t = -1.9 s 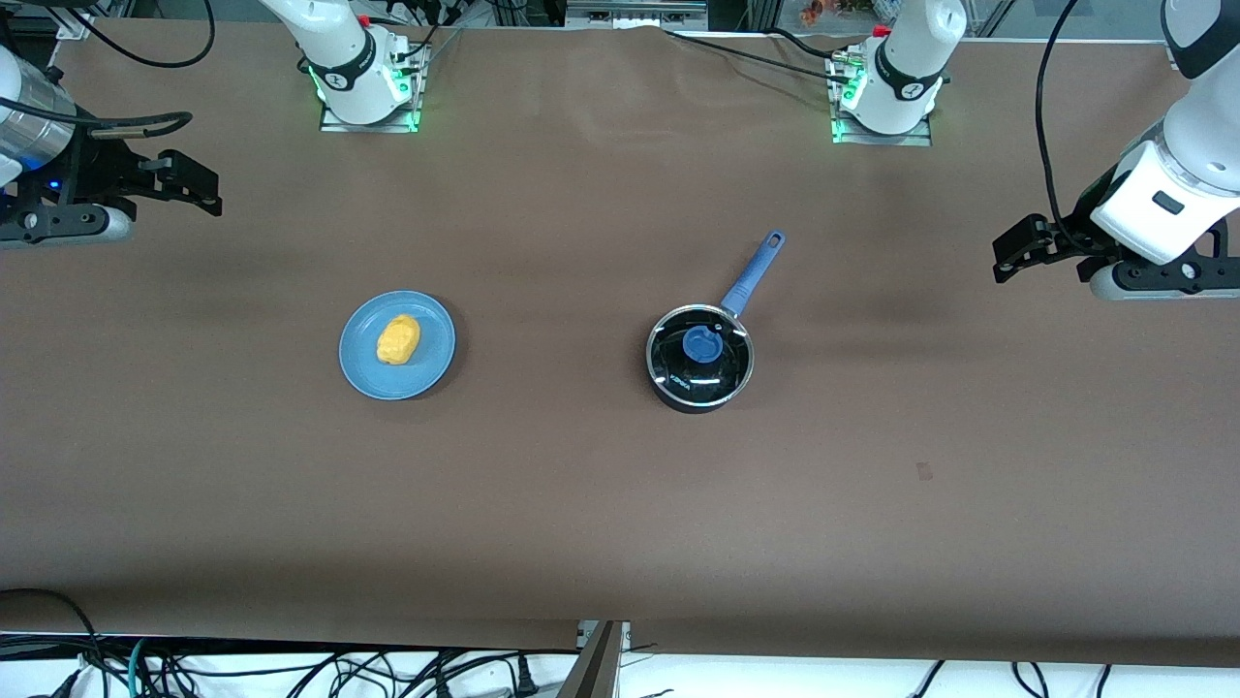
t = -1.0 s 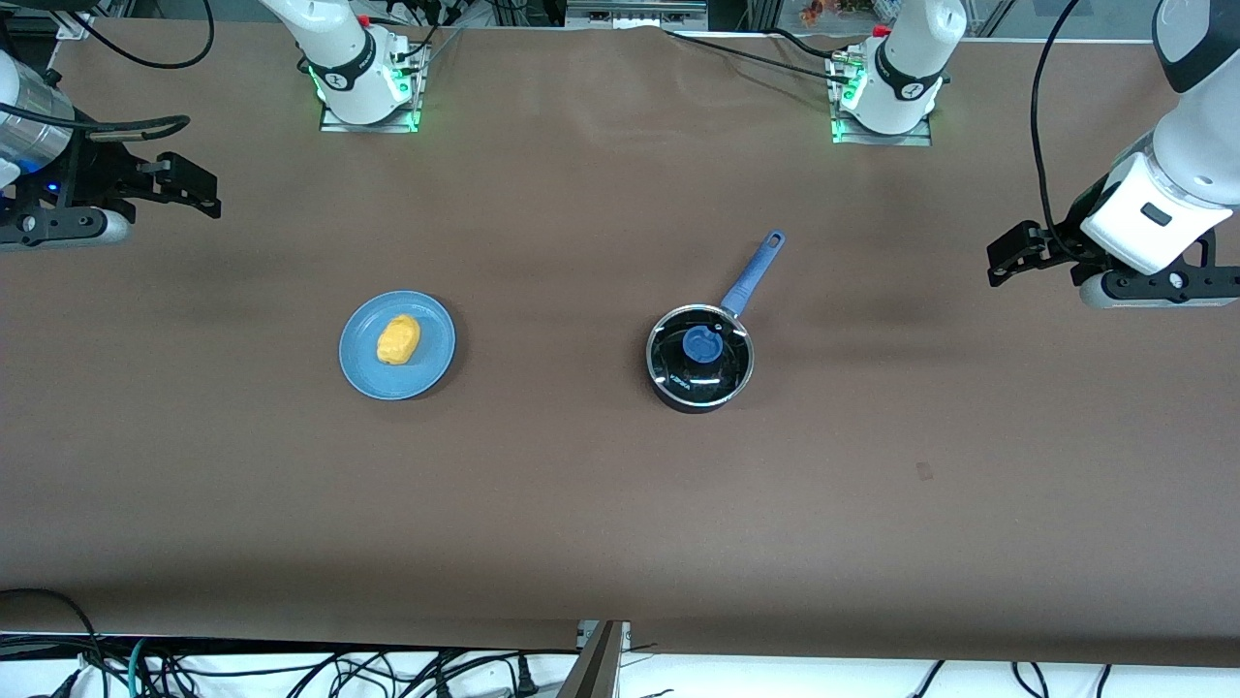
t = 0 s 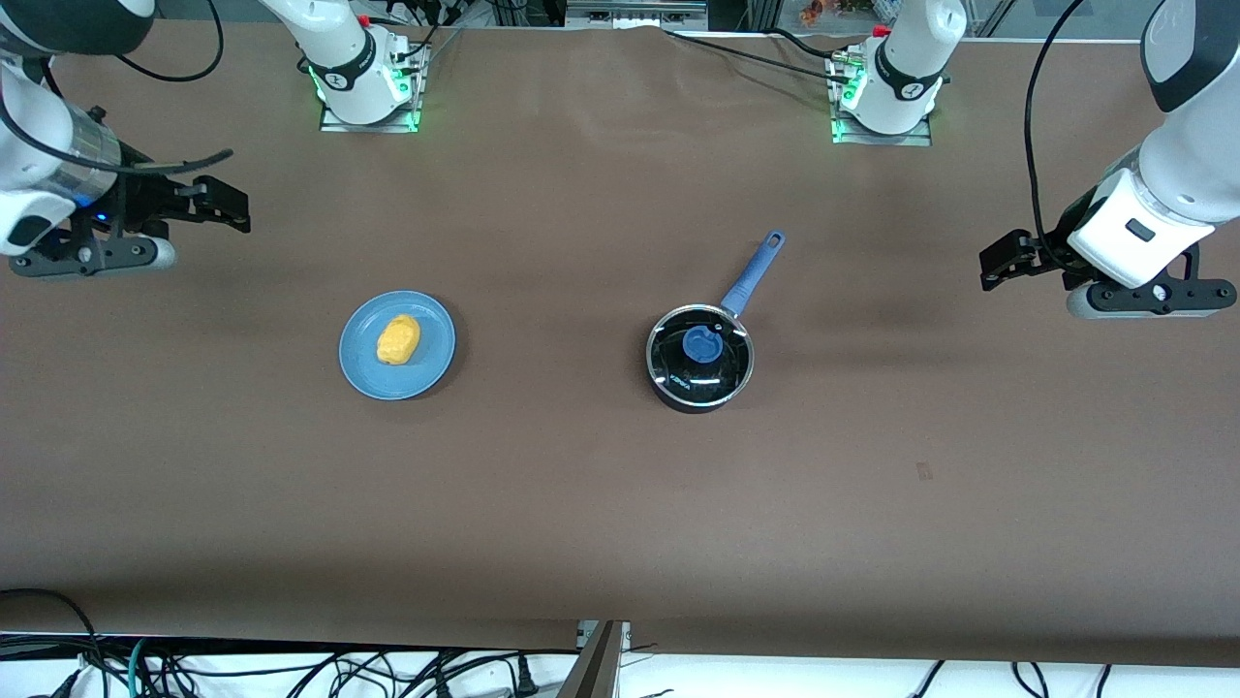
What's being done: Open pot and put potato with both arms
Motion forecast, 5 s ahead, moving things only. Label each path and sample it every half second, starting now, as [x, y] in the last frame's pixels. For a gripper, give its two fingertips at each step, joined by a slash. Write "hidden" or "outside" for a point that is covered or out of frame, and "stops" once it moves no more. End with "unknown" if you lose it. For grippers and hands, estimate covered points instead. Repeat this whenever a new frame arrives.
robot's left gripper: [985, 283]/[1061, 282] [985, 280]/[1060, 279] [984, 280]/[1060, 279] [963, 277]/[1038, 278] [894, 292]/[964, 285] [849, 303]/[917, 294] [769, 304]/[830, 292] [741, 309]/[797, 293] [710, 327]/[761, 307] [692, 342]/[739, 318] [683, 356]/[726, 329]
robot's right gripper: [170, 233]/[244, 226] [188, 246]/[259, 238] [192, 246]/[263, 238] [242, 273]/[310, 266] [267, 296]/[332, 298] [305, 333]/[362, 347] [335, 338]/[386, 357] [358, 335]/[405, 356] [370, 336]/[415, 358] stops

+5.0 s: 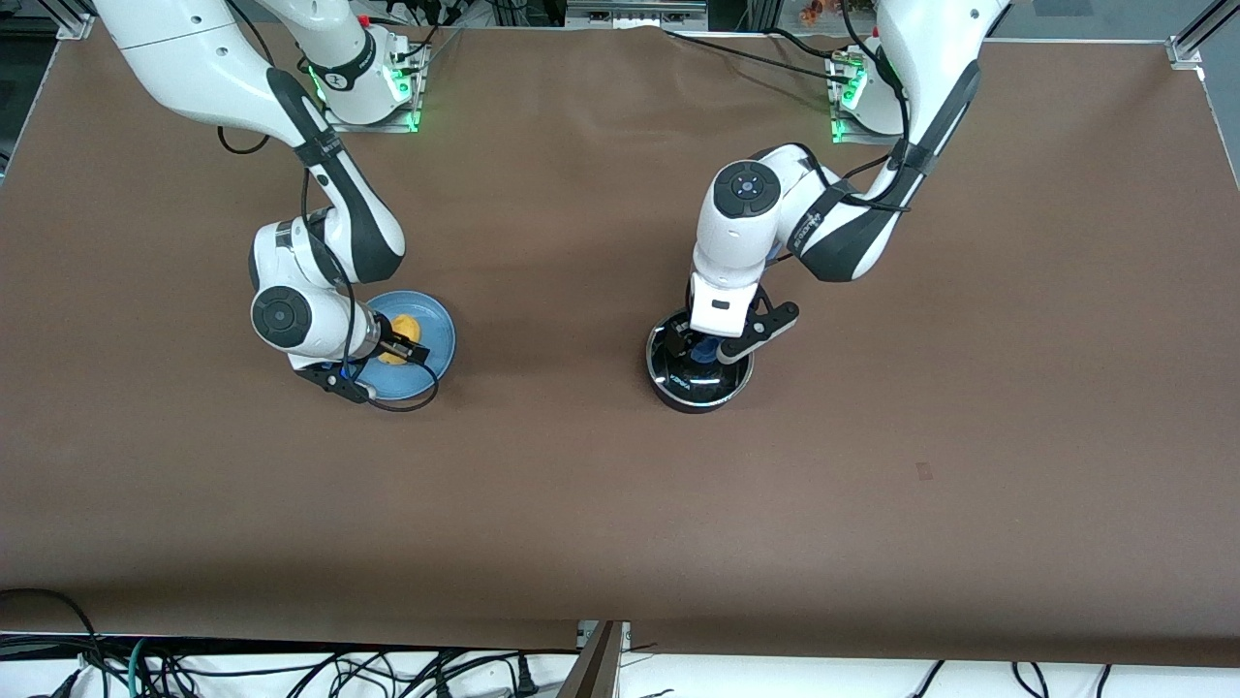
yellow potato: [397, 339] [397, 339] [397, 339] [397, 339] [397, 339] [397, 340] [407, 352] [471, 355] [568, 346] [655, 339] [690, 341]
glass lid with blue knob: [699, 355] [699, 355] [699, 355] [697, 355] [696, 354] [696, 353] [717, 360] [793, 376] [881, 376] [959, 376] [950, 371]
robot's left gripper: [683, 355]/[727, 328] [681, 367]/[721, 338] [681, 371]/[718, 343] [684, 370]/[715, 346] [689, 367]/[713, 349] [693, 365]/[710, 352] [715, 372]/[734, 359] [787, 390]/[808, 378] [881, 393]/[905, 384] [950, 390]/[974, 385] [942, 384]/[965, 380]
robot's right gripper: [377, 331]/[418, 351] [385, 334]/[413, 347] [385, 335]/[412, 348] [385, 335]/[412, 348] [385, 335]/[412, 348] [385, 336]/[412, 349] [394, 347]/[422, 360] [458, 348]/[485, 364] [577, 330]/[601, 351] [650, 332]/[670, 353] [684, 334]/[703, 352]

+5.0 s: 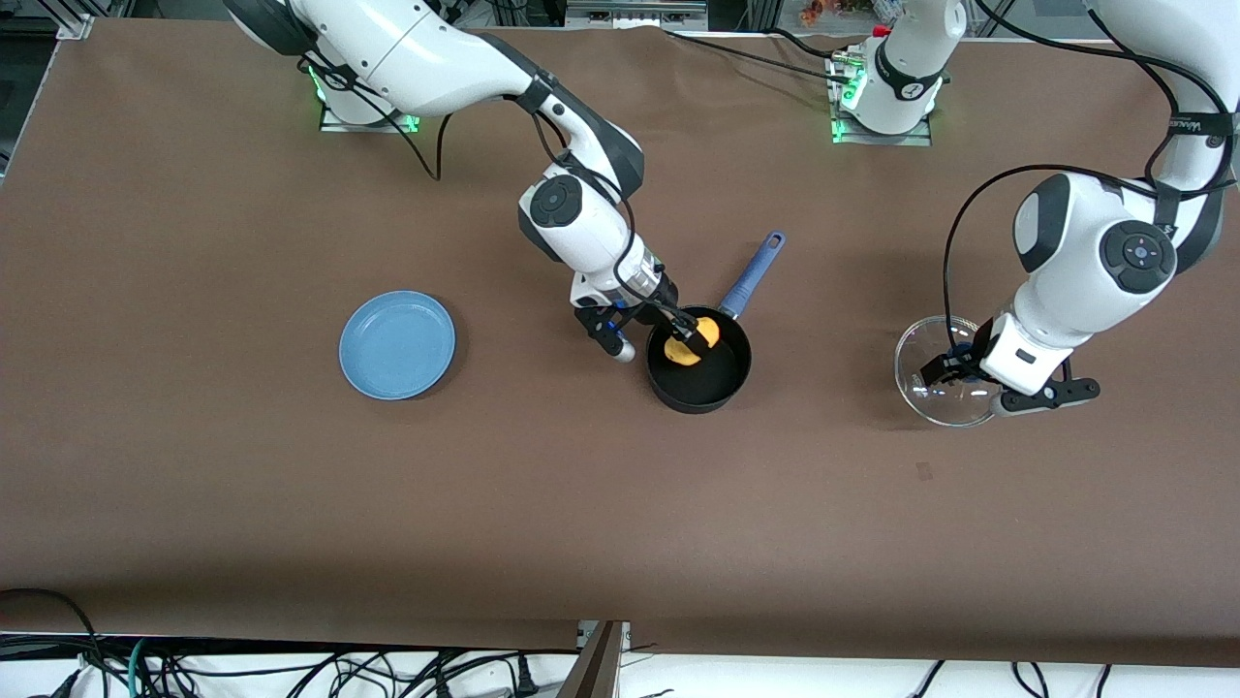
yellow potato: [692, 341] [706, 355] stops
glass lid with blue knob: [949, 370] [934, 364] [919, 360] stops
robot's left gripper: [942, 384]/[965, 380] [919, 372]/[941, 369] [914, 372]/[935, 369] [903, 368]/[922, 365] [905, 367]/[927, 365] [914, 366]/[937, 365] [911, 366]/[949, 364] [926, 376]/[966, 373] [952, 385]/[997, 380] [1001, 370]/[1053, 360] [1031, 327]/[1090, 317]
robot's right gripper: [685, 334]/[704, 352] [676, 341]/[707, 370] [604, 356]/[650, 381] [489, 370]/[549, 375] [277, 339]/[347, 330] [164, 260]/[245, 256] [114, 225]/[197, 226] [127, 219]/[208, 220] stops

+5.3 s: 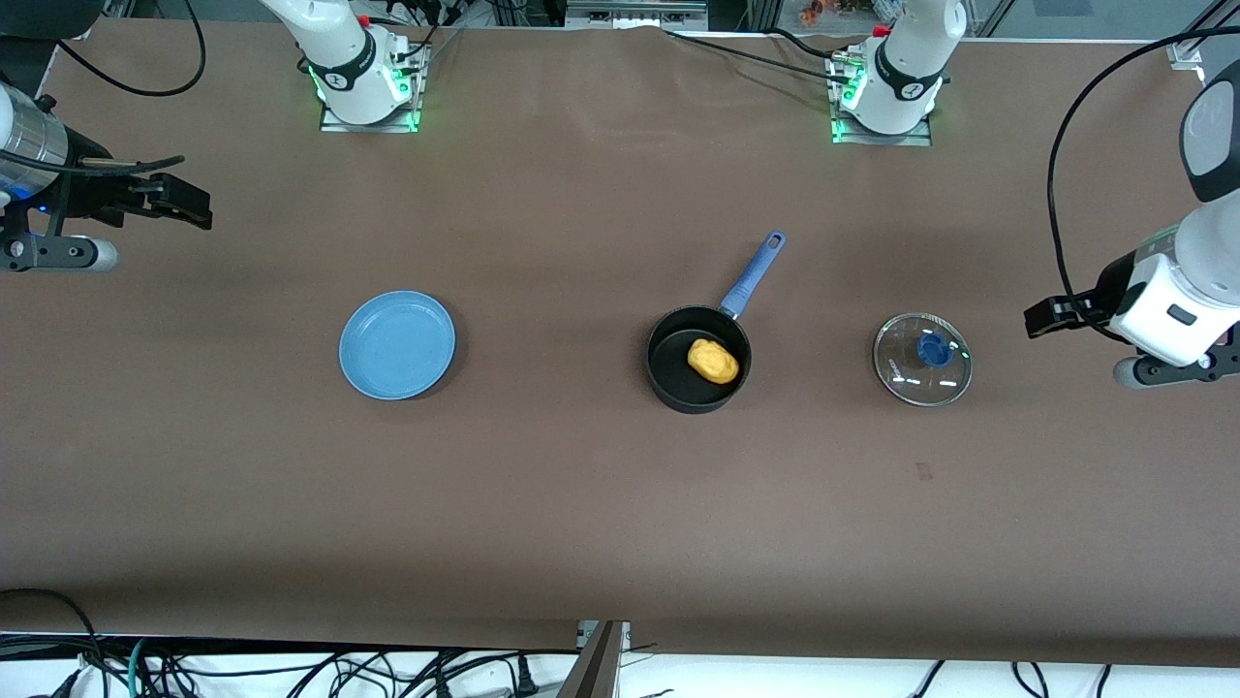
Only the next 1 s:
robot's left gripper: [1030, 329]/[1089, 320] [1010, 313]/[1069, 305] [1016, 286]/[1079, 277]

